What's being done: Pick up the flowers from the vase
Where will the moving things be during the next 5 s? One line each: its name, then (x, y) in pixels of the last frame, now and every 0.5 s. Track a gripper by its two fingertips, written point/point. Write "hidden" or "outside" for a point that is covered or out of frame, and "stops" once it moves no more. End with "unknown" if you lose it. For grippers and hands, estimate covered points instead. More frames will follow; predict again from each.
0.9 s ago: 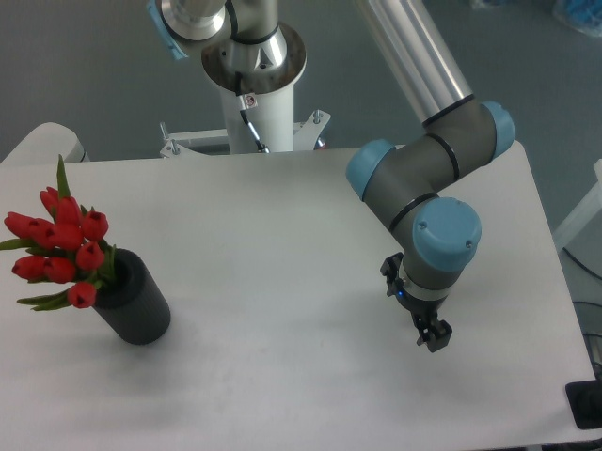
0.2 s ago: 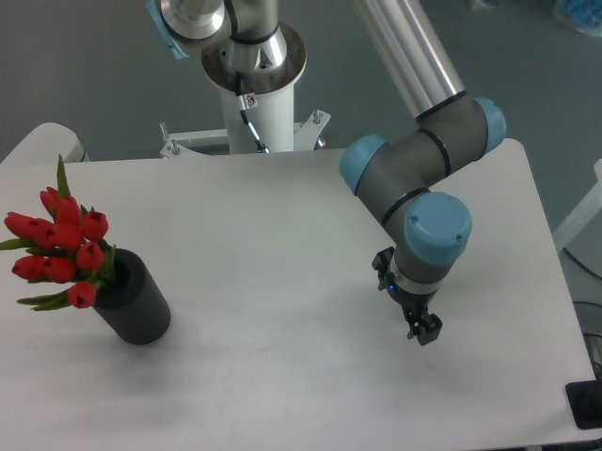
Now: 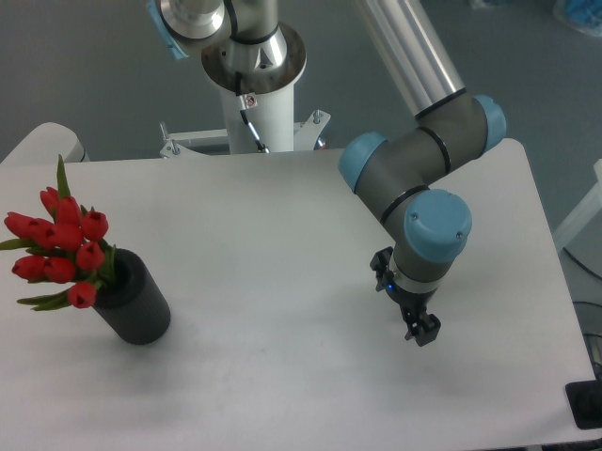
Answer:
red tulip bouquet: (63, 251) (63, 251) (63, 251) (63, 251) (63, 251) (63, 251) (63, 251) (56, 248) (59, 244) (68, 238) (84, 220)
gripper: (409, 333)/(382, 289) (359, 332)/(331, 287) (276, 303)/(248, 257) (208, 284)/(180, 235) (155, 279)/(133, 226) (113, 281)/(97, 227) (100, 289)/(87, 233) (78, 277)/(74, 255) (80, 269)/(80, 266) (78, 264)/(76, 260) (80, 252)/(78, 248)

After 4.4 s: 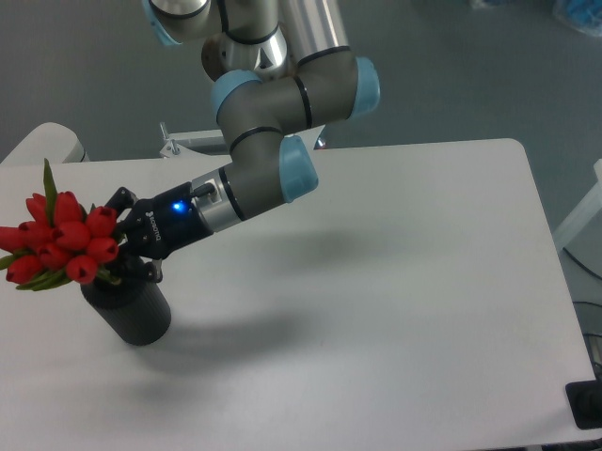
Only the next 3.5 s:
red tulip bouquet: (65, 241) (81, 224) (96, 207) (112, 190) (167, 234) (253, 331) (311, 369) (351, 378)
gripper: (78, 265)/(77, 260) (79, 257)/(77, 253) (90, 238)/(88, 233) (106, 226)/(104, 221) (156, 263)/(154, 260) (255, 349)/(253, 346) (328, 375)/(328, 375) (370, 355)/(370, 355)

